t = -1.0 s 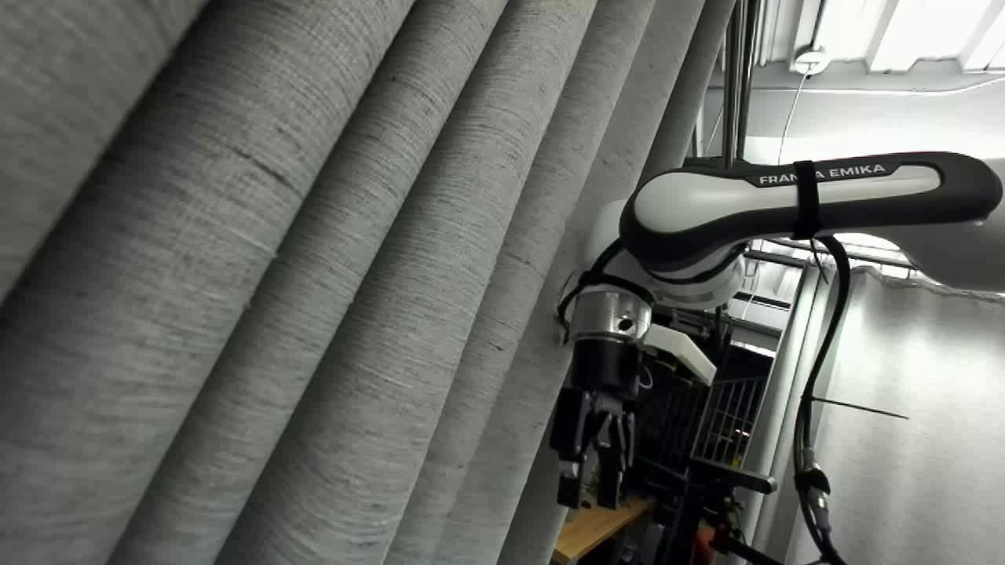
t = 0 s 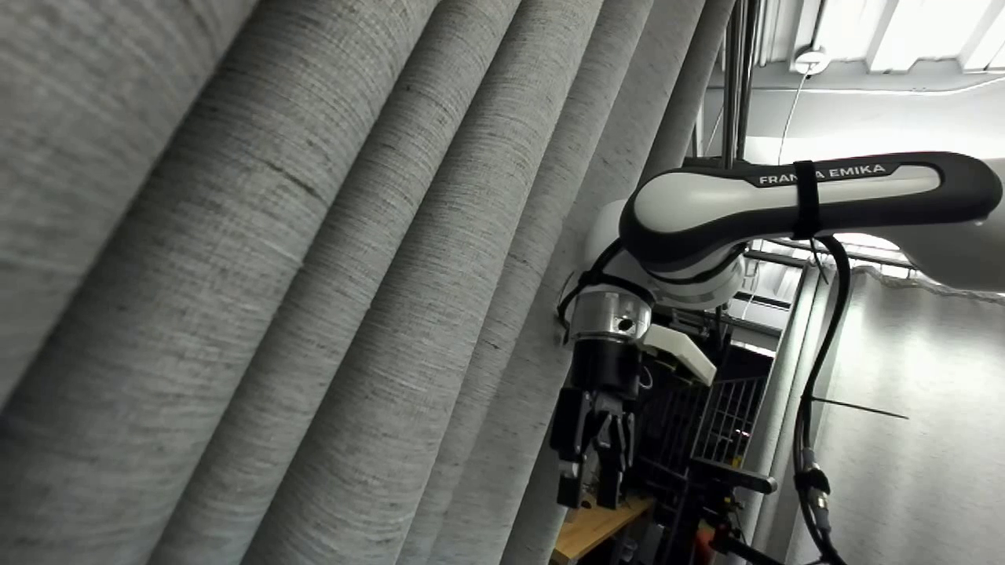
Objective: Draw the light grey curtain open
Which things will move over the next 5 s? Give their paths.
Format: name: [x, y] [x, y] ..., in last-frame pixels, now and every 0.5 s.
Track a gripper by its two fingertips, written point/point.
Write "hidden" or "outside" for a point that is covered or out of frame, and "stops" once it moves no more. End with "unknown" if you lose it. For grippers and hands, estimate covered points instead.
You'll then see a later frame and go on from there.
light grey curtain: [322, 264] [319, 264] [316, 264] [320, 265] [324, 265] [323, 265] [318, 264] [315, 264] [313, 263] [310, 262] [301, 263]
gripper: [607, 507]/[570, 508] [607, 507]/[571, 507] [612, 498]/[574, 493] [628, 464]/[591, 451] [632, 407]/[597, 394] [612, 354]/[580, 338] [617, 304]/[587, 286] [630, 272]/[601, 253] [614, 267]/[594, 254] [596, 259]/[593, 257] [556, 223]/[556, 223]

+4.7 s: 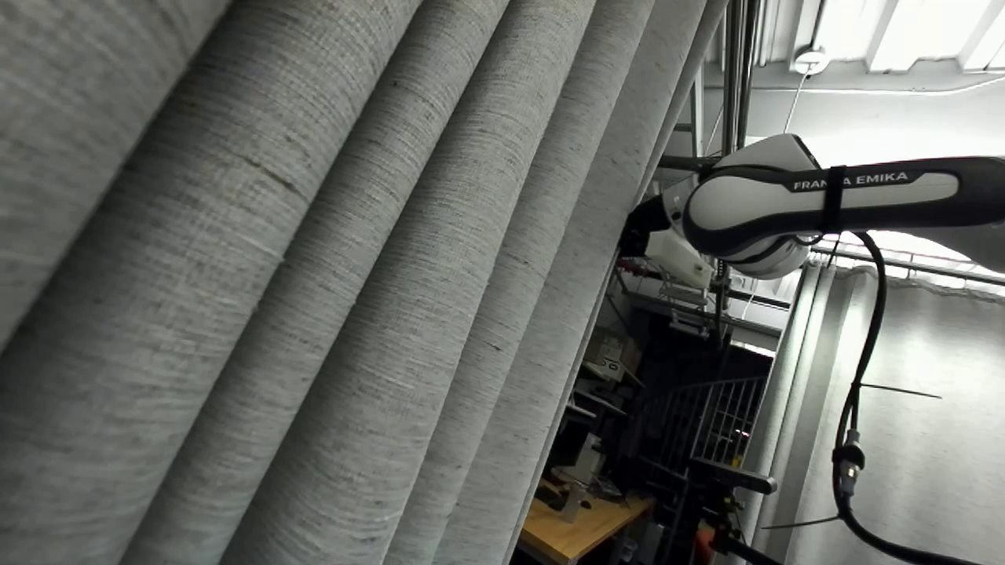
light grey curtain: [309, 262] [296, 263] [285, 265] [275, 266] [264, 268] [254, 270] [243, 270] [236, 269] [230, 267] [224, 266] [221, 264]
gripper: [587, 253]/[586, 252] [541, 196]/[541, 195] [509, 108]/[508, 107] [496, 77]/[495, 77] [479, 29]/[478, 29] outside outside outside outside outside outside

